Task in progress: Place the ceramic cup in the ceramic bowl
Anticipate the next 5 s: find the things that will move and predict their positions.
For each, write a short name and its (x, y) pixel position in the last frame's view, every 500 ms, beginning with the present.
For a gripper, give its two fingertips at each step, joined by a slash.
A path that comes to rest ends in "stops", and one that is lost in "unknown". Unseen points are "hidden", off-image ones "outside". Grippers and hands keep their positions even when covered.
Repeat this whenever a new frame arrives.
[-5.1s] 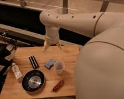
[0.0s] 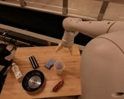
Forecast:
robot's right gripper: (57, 53)/(71, 54) (57, 53)/(71, 54) (57, 53)/(70, 55) (57, 53)/(71, 55) (57, 53)/(70, 55) (57, 53)/(71, 55) (57, 53)/(71, 55) (58, 58)/(72, 59) (58, 61)/(72, 61) (58, 62)/(72, 62) (58, 63)/(71, 63)

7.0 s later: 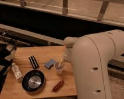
translucent white cup: (59, 67) (60, 68) (57, 68) (55, 66) (52, 65) (48, 63) (45, 63) (41, 66) (38, 69) (35, 72) (33, 74)
robot's right gripper: (60, 67)/(72, 69) (60, 68)/(69, 69) (61, 67)/(64, 67) (58, 65)/(62, 65) (55, 63)/(60, 63) (52, 61)/(54, 61) (49, 62)/(51, 61) (45, 64)/(48, 64) (42, 66)/(45, 66) (40, 69)/(42, 69) (38, 71)/(41, 71)

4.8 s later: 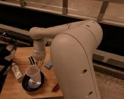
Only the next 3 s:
translucent white cup: (34, 73) (32, 75) (31, 76) (31, 76) (30, 76) (32, 78) (34, 80)
robot's right gripper: (39, 70)/(41, 70) (36, 73)/(39, 72) (35, 73)/(38, 73) (33, 73)/(40, 72) (32, 73)/(39, 72) (31, 73)/(39, 72) (31, 73)/(38, 72)

